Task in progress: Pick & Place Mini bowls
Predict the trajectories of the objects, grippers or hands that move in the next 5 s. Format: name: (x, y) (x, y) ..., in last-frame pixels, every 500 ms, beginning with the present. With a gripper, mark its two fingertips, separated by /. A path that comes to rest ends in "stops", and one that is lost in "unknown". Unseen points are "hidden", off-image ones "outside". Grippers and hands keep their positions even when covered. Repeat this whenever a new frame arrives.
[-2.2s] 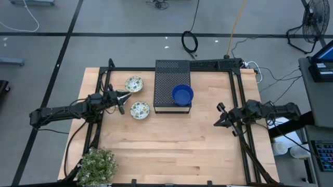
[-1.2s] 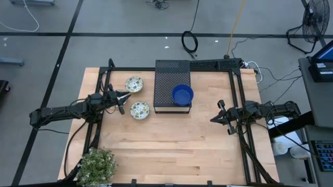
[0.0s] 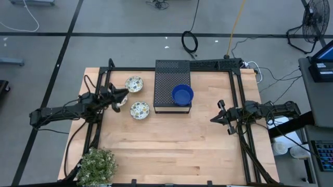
robot's left gripper: (128, 88)/(128, 90) (124, 83)/(125, 84) (122, 76)/(126, 77) (131, 72)/(137, 74) (126, 77)/(131, 78) (123, 79)/(129, 81) (124, 82)/(129, 83) stops

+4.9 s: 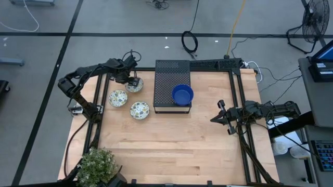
floral patterned mini bowl: (134, 84) (134, 84) (134, 84) (134, 84) (134, 84) (134, 84) (135, 85) (135, 85) (135, 85) (136, 84) (140, 78)
robot's left gripper: (125, 83)/(131, 84) (125, 83)/(131, 84) (124, 83)/(130, 85) (125, 82)/(131, 84) (126, 82)/(131, 84) (126, 82)/(131, 84) (127, 83)/(129, 83) (127, 83)/(129, 83) (128, 83)/(129, 83) (129, 83)/(130, 83) (132, 73)/(132, 73)

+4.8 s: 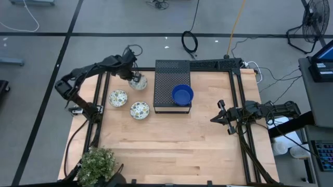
floral patterned mini bowl: (138, 82) (142, 73) (148, 68) (158, 71) (163, 76) stops
robot's left gripper: (131, 78)/(131, 78) (132, 68)/(133, 68) (141, 61)/(141, 61) (153, 65)/(153, 65) (156, 71)/(157, 72) (156, 71)/(157, 71) (156, 70)/(158, 71) (156, 69)/(159, 71) (152, 67)/(155, 69) (137, 71)/(141, 74) (137, 72)/(140, 76)

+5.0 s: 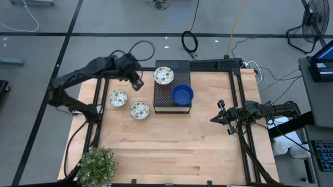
floral patterned mini bowl: (118, 98) (118, 98) (118, 98) (118, 98) (118, 98) (118, 98) (118, 98) (120, 101) (121, 103) stops
robot's left gripper: (137, 72)/(140, 76) (116, 84)/(119, 87) (118, 101)/(120, 104) (111, 97)/(115, 99) (109, 91)/(113, 92) (113, 89)/(116, 91) (114, 89)/(117, 91) (116, 94)/(120, 96) (117, 97)/(120, 99) stops

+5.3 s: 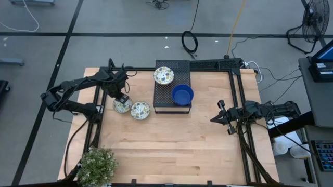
floral patterned mini bowl: (122, 104) (123, 104) (123, 104) (123, 104) (123, 104) (123, 104) (124, 104) (126, 104) (126, 103) (129, 97) (133, 87)
robot's left gripper: (118, 98)/(120, 100) (119, 98)/(122, 100) (119, 98)/(122, 100) (118, 97)/(121, 99) (120, 96)/(123, 98) (121, 96)/(123, 99) (122, 97)/(123, 98) (121, 98)/(121, 99) (121, 98)/(121, 98) (123, 90)/(123, 90) (125, 81)/(125, 81)

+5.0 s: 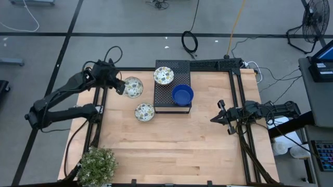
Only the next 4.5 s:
floral patterned mini bowl: (133, 87) (140, 81) (154, 75) (165, 70) (162, 71) (164, 73) stops
robot's left gripper: (125, 81)/(125, 81) (133, 74)/(133, 74) (147, 64)/(147, 64) (158, 64)/(158, 64) (155, 66)/(155, 66) (156, 67)/(156, 68) (156, 68)/(157, 69) (155, 67)/(156, 67) (153, 62)/(157, 66) (156, 68)/(159, 73)

